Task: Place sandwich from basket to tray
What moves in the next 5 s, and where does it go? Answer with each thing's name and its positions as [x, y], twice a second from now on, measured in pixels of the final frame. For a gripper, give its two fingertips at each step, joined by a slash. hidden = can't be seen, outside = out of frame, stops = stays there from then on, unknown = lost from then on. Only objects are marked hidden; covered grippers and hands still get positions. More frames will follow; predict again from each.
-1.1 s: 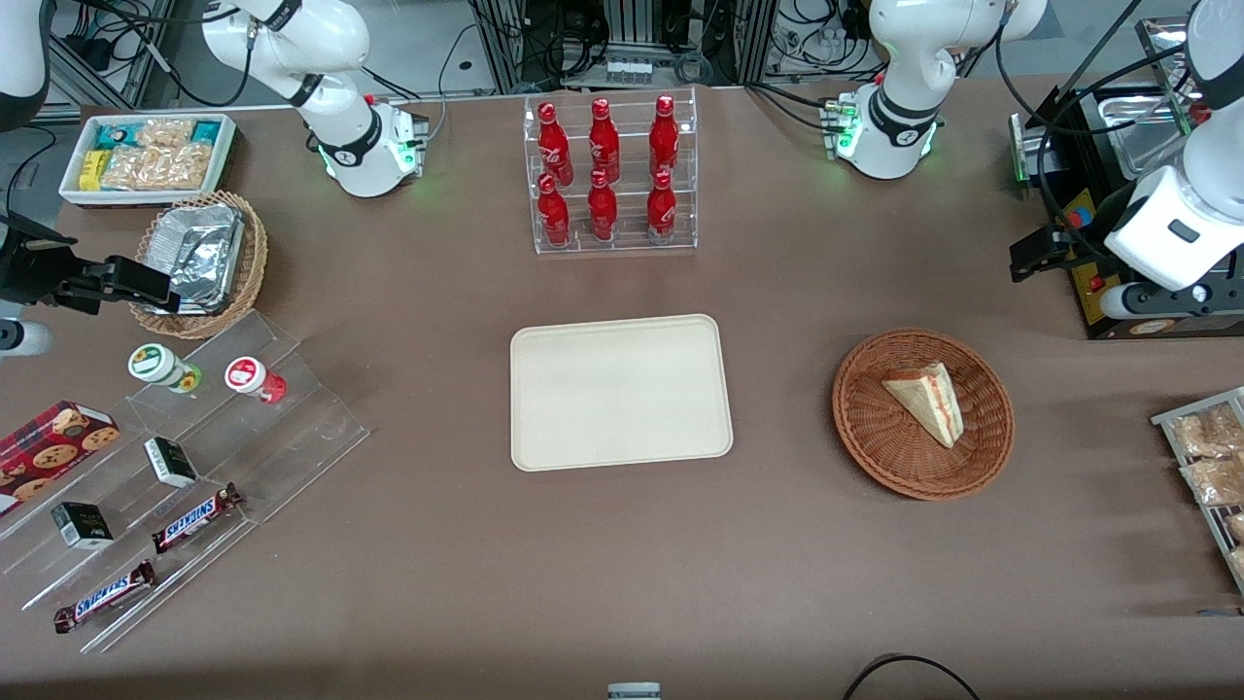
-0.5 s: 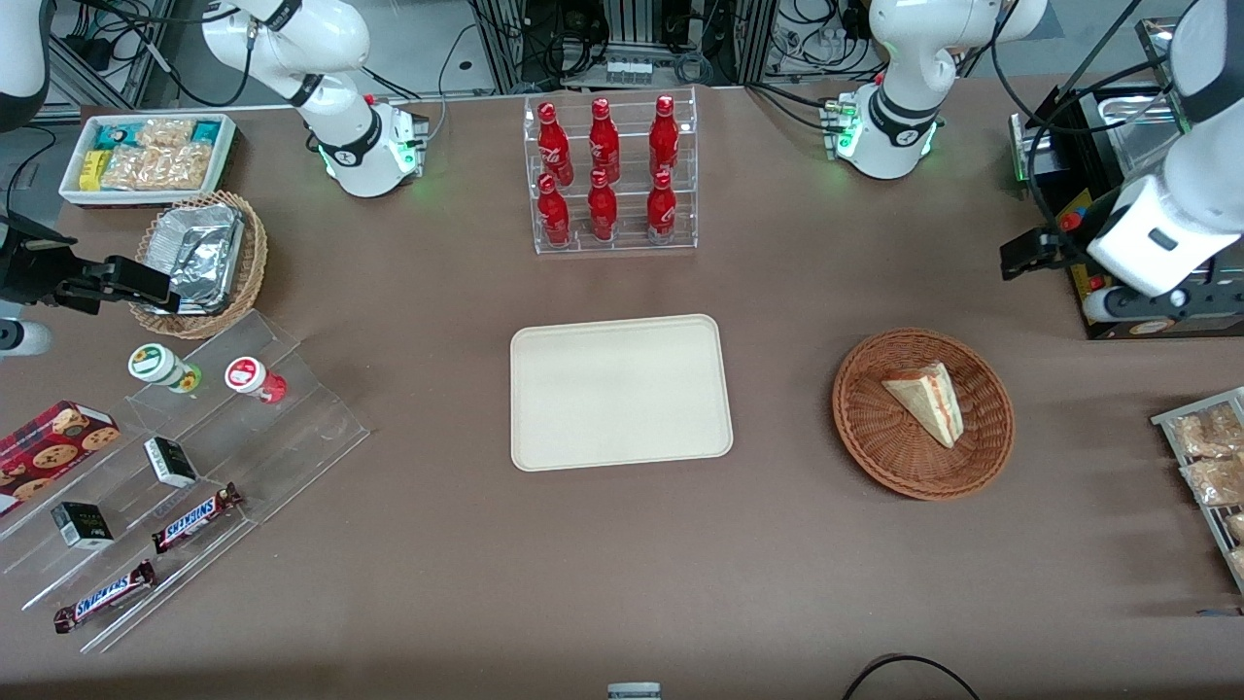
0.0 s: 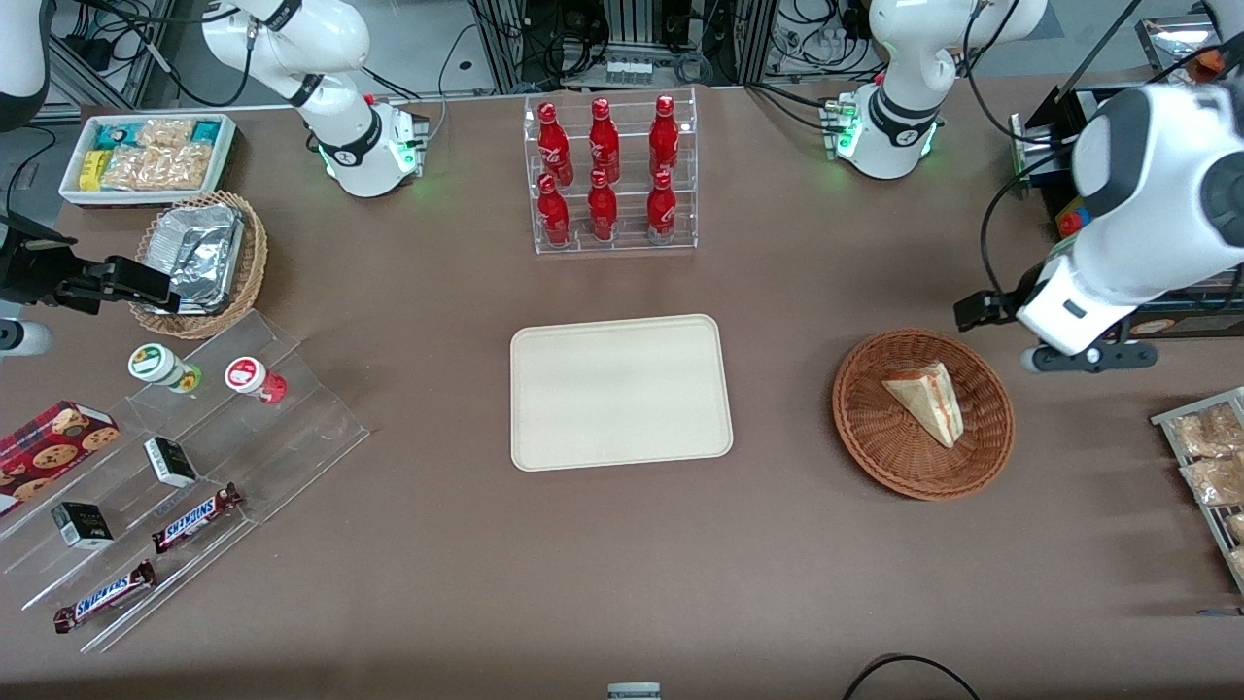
wedge sandwich: [929, 401] [929, 401] [929, 401] [929, 401] [929, 401] [890, 400] [847, 399] [766, 398] [670, 397] [633, 392] [628, 389]
gripper: [963, 325]/[1030, 321] [935, 354]/[994, 350] [924, 384]/[971, 361] [916, 399]/[956, 370] [911, 401]/[945, 374] [928, 382]/[941, 373] [868, 375]/[877, 373] [744, 369]/[754, 368] [652, 375]/[661, 374] [624, 371]/[633, 370] [622, 368]/[630, 367]

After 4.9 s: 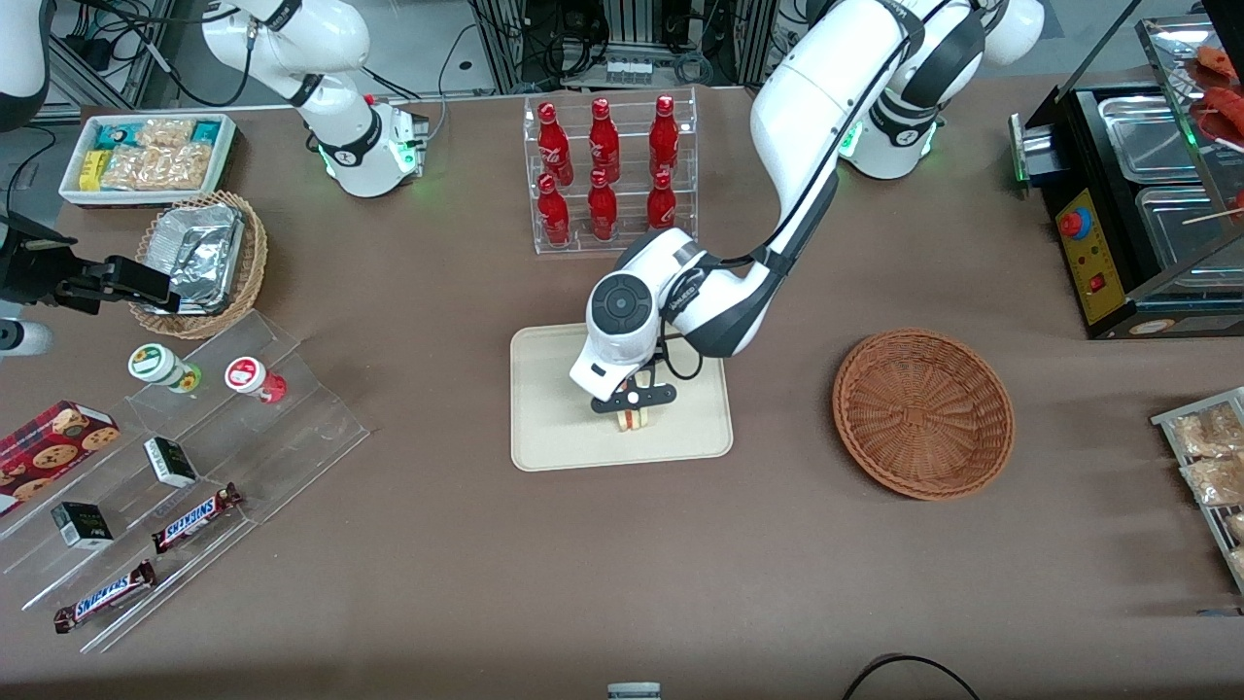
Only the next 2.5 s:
gripper: [623, 369]/[631, 368] [610, 372]/[635, 367] [598, 368]/[654, 358] [675, 383]/[738, 377] [755, 381]/[822, 380] [802, 359]/[873, 357]

